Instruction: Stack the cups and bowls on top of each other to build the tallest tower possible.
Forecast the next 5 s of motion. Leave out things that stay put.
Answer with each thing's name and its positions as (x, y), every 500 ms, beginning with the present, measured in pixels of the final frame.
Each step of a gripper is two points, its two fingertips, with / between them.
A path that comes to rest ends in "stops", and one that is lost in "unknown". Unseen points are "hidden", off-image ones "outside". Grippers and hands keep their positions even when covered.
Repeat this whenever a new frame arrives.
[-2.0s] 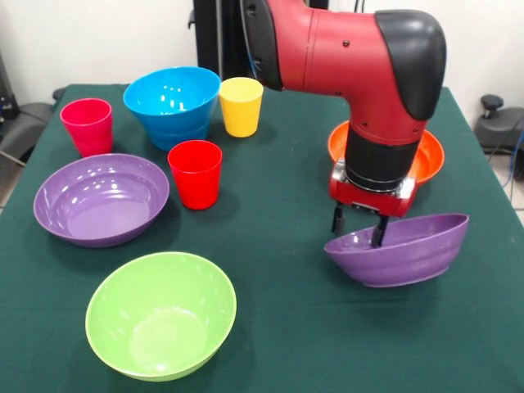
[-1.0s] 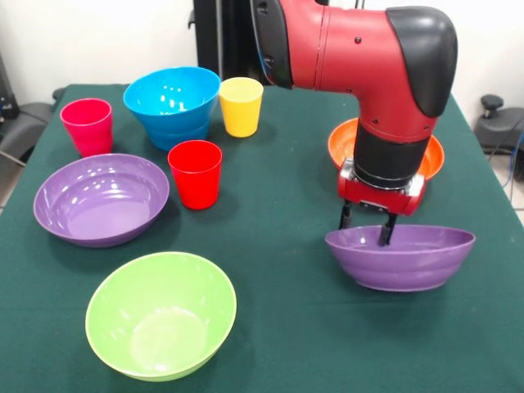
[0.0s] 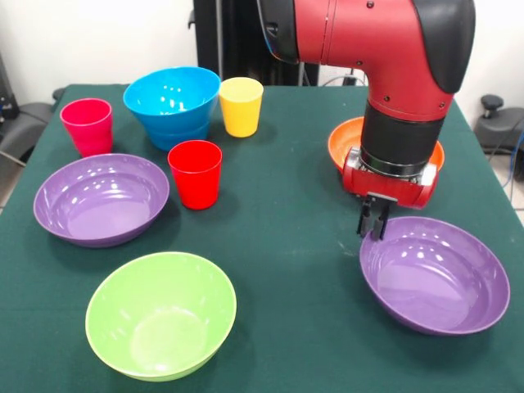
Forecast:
purple shallow bowl: (435, 276) (436, 267) (410, 227) (392, 177) (394, 137) (394, 108) (358, 99) (322, 93) (302, 86) (278, 70) (241, 56)
gripper: (369, 240)/(369, 240) (370, 232)/(370, 232) (365, 184)/(365, 184) (341, 133)/(341, 133) (346, 89)/(346, 89) (349, 62)/(349, 62) (313, 56)/(313, 56) (283, 51)/(283, 51) (268, 45)/(268, 45) (238, 24)/(238, 24) (204, 11)/(204, 11)

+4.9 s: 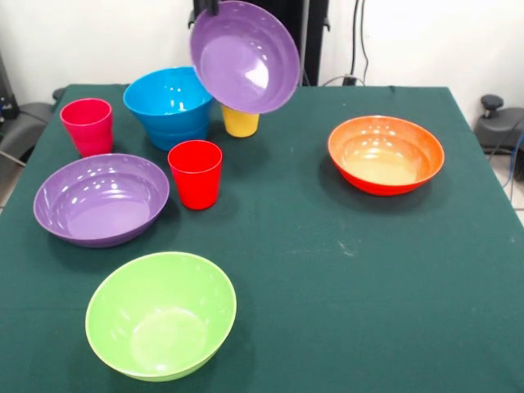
purple shallow bowl: (245, 57) (228, 49) (218, 45) (216, 46) (215, 54) (201, 70) (188, 85) (175, 86) (177, 43) (187, 24) (204, 30)
gripper: (210, 13)/(210, 13) (189, 8)/(189, 8) (183, 7)/(183, 7) (179, 11)/(179, 11) (176, 20)/(176, 20) (161, 36)/(161, 36) (143, 51)/(143, 51) (134, 50)/(134, 50) outside outside outside

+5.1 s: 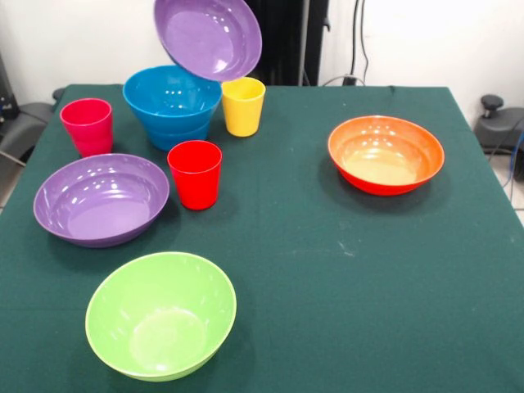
purple shallow bowl: (208, 32) (214, 38) (219, 42) (214, 43) (195, 58) (180, 73) (174, 79) (174, 79) (193, 66) (192, 78) (183, 80)
blue bowl: (173, 107) (173, 107) (173, 107) (173, 107) (173, 107) (173, 107) (173, 107) (173, 107) (180, 105) (186, 103) (178, 106)
yellow cup: (243, 106) (243, 106) (243, 106) (243, 106) (243, 106) (243, 106) (243, 106) (243, 106) (250, 105) (258, 104) (258, 104)
gripper: outside outside (180, 6)/(180, 6) (171, 15)/(171, 15) (151, 28)/(151, 28) (153, 40)/(133, 37) (163, 46)/(142, 43) (208, 60)/(186, 58) (246, 68)/(223, 67) (245, 75)/(222, 73) (236, 74)/(214, 71)

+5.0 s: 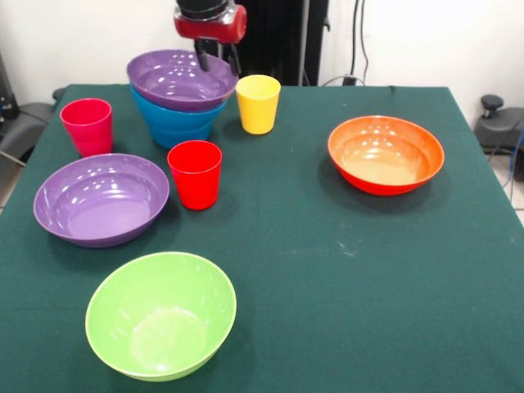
gripper: (236, 74)/(214, 71) (204, 54)/(182, 48) (177, 33)/(154, 26) (190, 42)/(164, 35) (214, 52)/(185, 47) (246, 60)/(215, 56) (278, 88)/(247, 85) (291, 131)/(259, 128) (301, 158)/(268, 155) (291, 185)/(256, 180) (281, 244)/(243, 236)

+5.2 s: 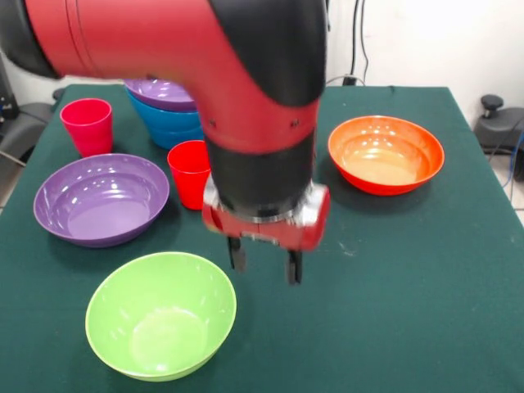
green bowl: (161, 316) (161, 316) (161, 316) (161, 316) (161, 316) (161, 316) (161, 316) (159, 316) (149, 313) (152, 300) (190, 246)
gripper: (284, 280)/(245, 270) (286, 338)/(246, 326) (257, 332)/(218, 319) (224, 306)/(186, 293) (209, 345)/(171, 332) (222, 353)/(186, 341) (244, 338)/(210, 327) (230, 340)/(218, 336) (214, 341)/(206, 339) (216, 313)/(213, 312) (257, 240)/(257, 240)

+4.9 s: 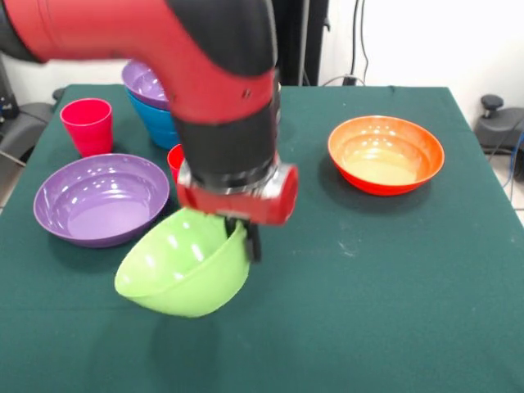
green bowl: (184, 262) (213, 182) (217, 95) (218, 21) (206, 0) (202, 0) (198, 11) (189, 39) (195, 46) (194, 48) (184, 45)
gripper: (248, 256)/(248, 256) (279, 174)/(279, 174) (286, 77)/(286, 77) outside outside outside (245, 10)/(245, 10) (233, 37)/(233, 37) (238, 44)/(238, 44) (232, 43)/(232, 43) (222, 41)/(222, 41)

